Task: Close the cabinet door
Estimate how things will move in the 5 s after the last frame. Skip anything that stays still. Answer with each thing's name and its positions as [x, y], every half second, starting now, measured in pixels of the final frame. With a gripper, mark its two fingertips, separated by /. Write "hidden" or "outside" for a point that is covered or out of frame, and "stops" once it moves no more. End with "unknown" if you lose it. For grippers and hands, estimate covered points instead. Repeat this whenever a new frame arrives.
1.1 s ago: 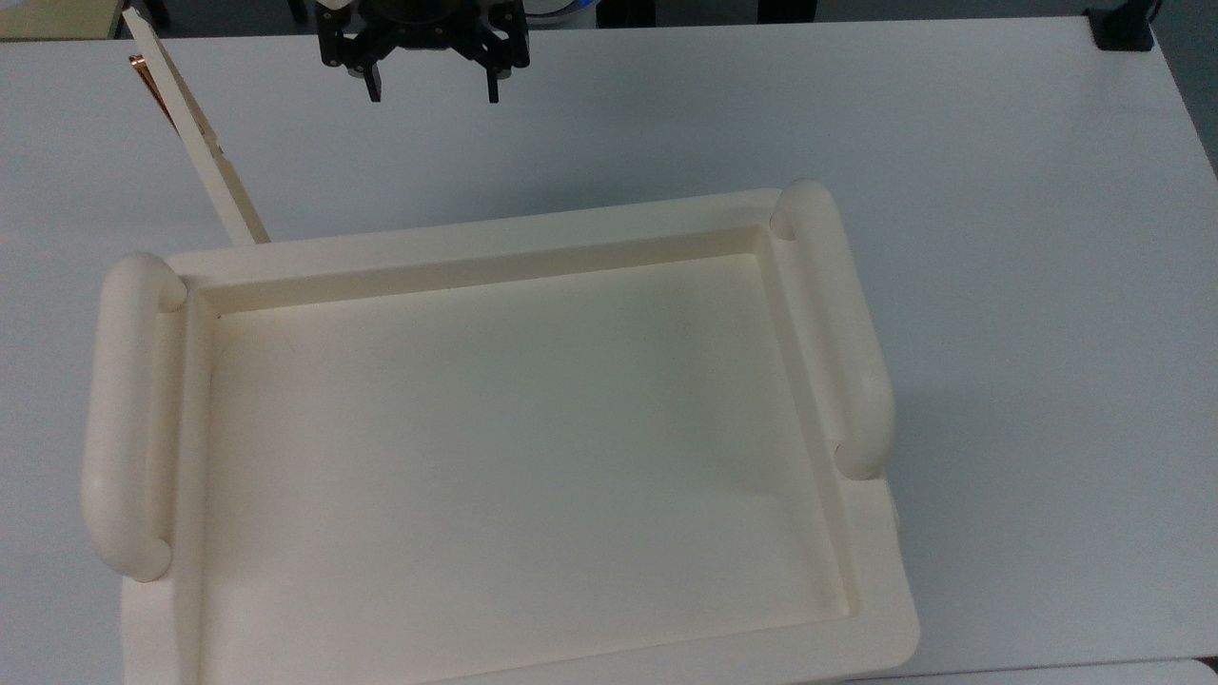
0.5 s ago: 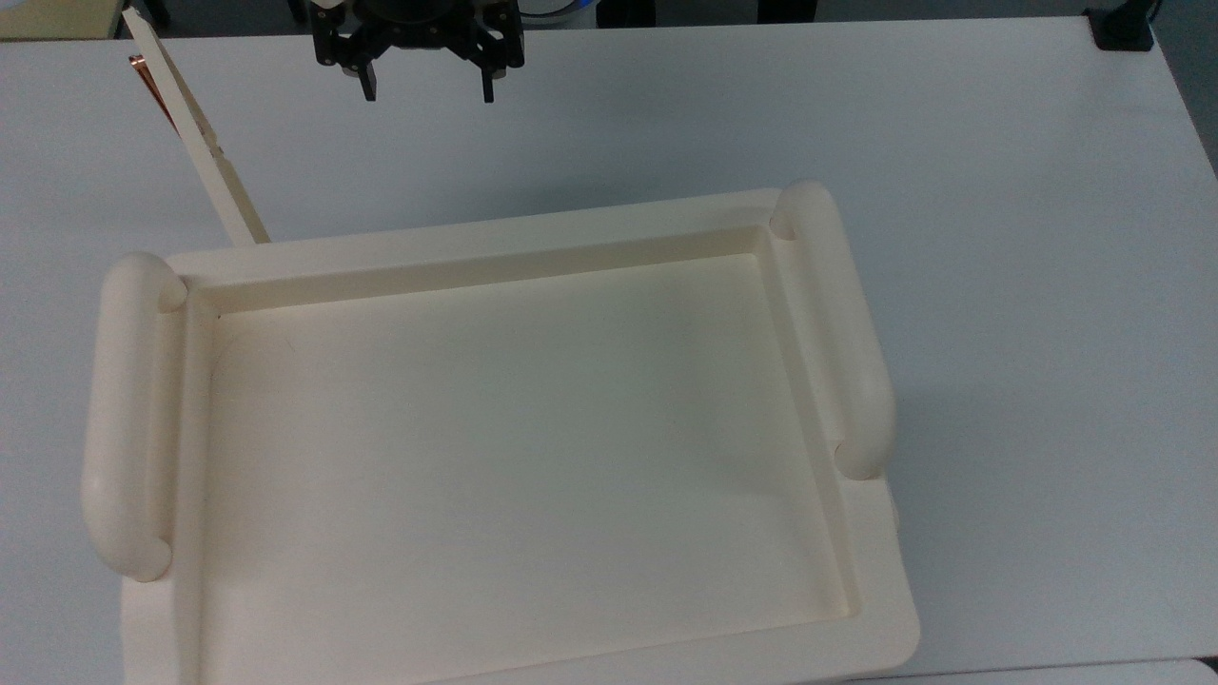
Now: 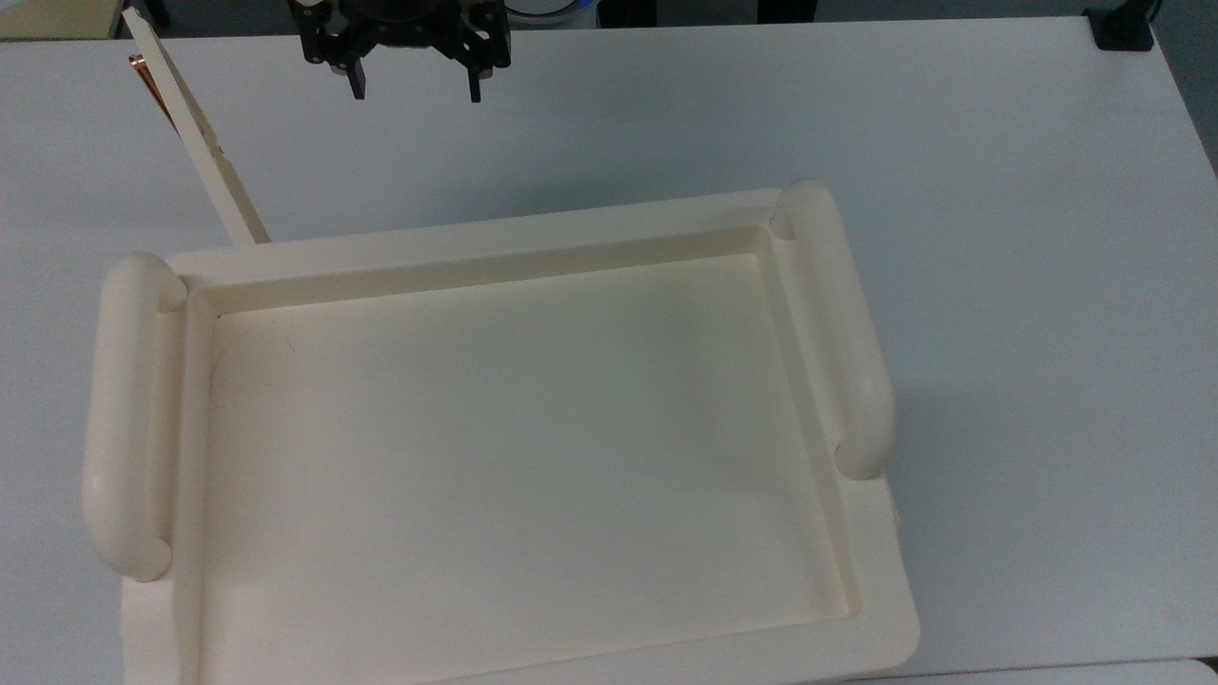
cream cabinet door: [219, 175] [219, 175] [219, 175] [219, 175] [219, 175] [223, 175] [317, 176] [419, 177] hidden hidden hidden
gripper: [367, 94]/[472, 97] [410, 104]/[432, 104] [386, 94]/[387, 94] [282, 51]/[283, 51] [88, 28]/[89, 28] [101, 75]/[103, 75] [265, 102]/[266, 102] [410, 166]/[411, 165] [464, 269]/[467, 269] [447, 267]/[451, 267] [430, 198]/[434, 198]

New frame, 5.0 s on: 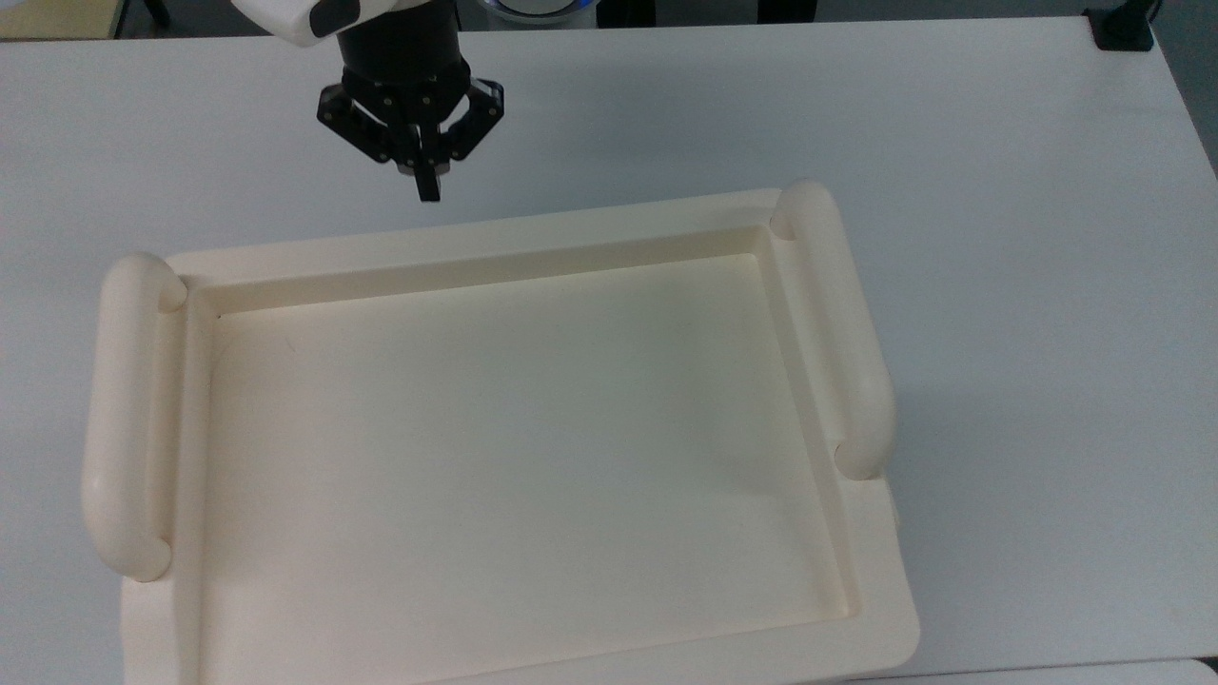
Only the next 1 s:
gripper: [430, 200]/[434, 200] [426, 103]/[453, 104] [432, 82]/[498, 84]

